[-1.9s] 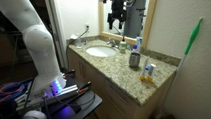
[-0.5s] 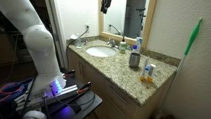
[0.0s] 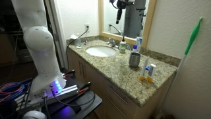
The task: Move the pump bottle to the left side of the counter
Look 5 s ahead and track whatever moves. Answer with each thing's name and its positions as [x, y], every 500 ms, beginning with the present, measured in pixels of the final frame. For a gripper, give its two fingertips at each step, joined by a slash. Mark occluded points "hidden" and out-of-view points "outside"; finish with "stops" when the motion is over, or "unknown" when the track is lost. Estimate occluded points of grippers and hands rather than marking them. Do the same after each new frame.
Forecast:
gripper: [117, 24]/[118, 20] [120, 28]/[121, 24] [122, 36]/[123, 32] [122, 38]/[124, 34] [122, 41]/[125, 38] [122, 44]/[125, 40] [123, 44]/[125, 40] [125, 41]/[127, 37] [123, 39]/[124, 36] [122, 43]/[124, 39] [124, 43]/[125, 41]

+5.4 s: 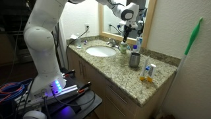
green pump bottle: [124, 46] [124, 46] [124, 46] [124, 46] [123, 43] [118, 30] [111, 27] [104, 28] [99, 30] [98, 31] [97, 33]
gripper: [124, 43]/[125, 41] [124, 42]/[125, 39] [123, 42]/[124, 40] [124, 42]/[125, 41] [124, 40]/[125, 39] [118, 23]/[118, 22] [111, 22]/[111, 21] [101, 21]/[100, 20] [100, 25]/[98, 25] [100, 26]/[98, 25] [97, 28]/[96, 27]

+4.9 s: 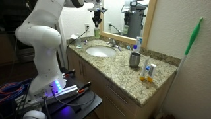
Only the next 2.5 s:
green pump bottle: [97, 32] [97, 34] [97, 35] [96, 39] stops
gripper: [98, 27]/[96, 27] [97, 29]/[95, 29] [97, 31]/[95, 30] [96, 35]/[94, 35] [95, 35]/[93, 35] [96, 33]/[92, 32]

